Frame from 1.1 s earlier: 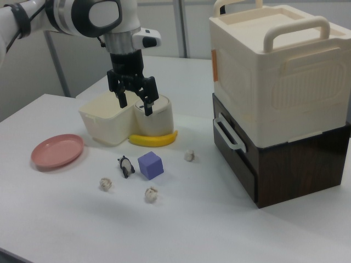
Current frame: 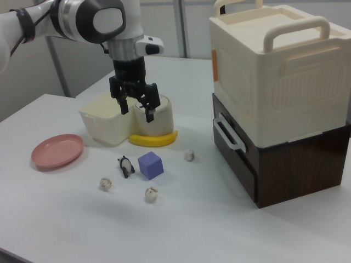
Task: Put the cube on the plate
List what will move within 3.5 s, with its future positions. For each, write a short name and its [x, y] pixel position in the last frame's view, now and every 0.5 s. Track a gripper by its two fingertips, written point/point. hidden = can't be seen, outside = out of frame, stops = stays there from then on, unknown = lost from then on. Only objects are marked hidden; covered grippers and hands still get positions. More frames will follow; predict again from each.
purple cube: [151, 165] [151, 165] [151, 165] [151, 165] [142, 153] [115, 141] [83, 145] [59, 148]
black robot gripper: [124, 113]/[150, 121] [134, 128]/[156, 137] [142, 145]/[160, 154] [144, 158]/[156, 168] [136, 149]/[147, 158] [109, 136]/[120, 144] [76, 138]/[87, 145] [52, 139]/[63, 146]

